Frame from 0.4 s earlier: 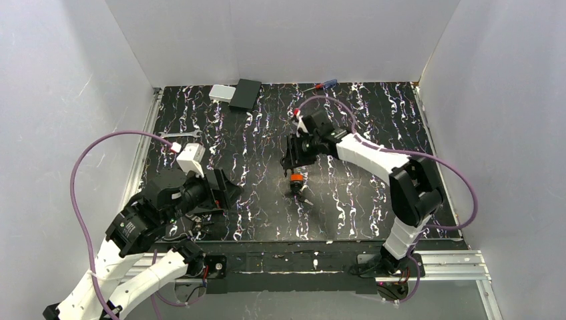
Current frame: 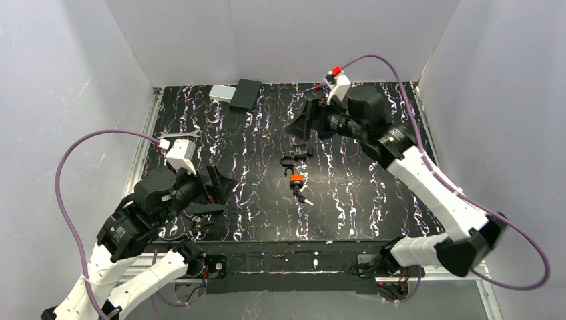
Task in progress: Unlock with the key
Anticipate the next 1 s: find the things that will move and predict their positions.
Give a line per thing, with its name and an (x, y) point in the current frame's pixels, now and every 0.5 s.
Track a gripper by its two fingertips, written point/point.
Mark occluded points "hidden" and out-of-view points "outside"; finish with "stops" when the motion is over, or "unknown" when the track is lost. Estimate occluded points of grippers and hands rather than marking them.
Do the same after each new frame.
robot's right gripper: (286, 128)/(306, 124) (321, 158)/(341, 160) (328, 157)/(349, 161)

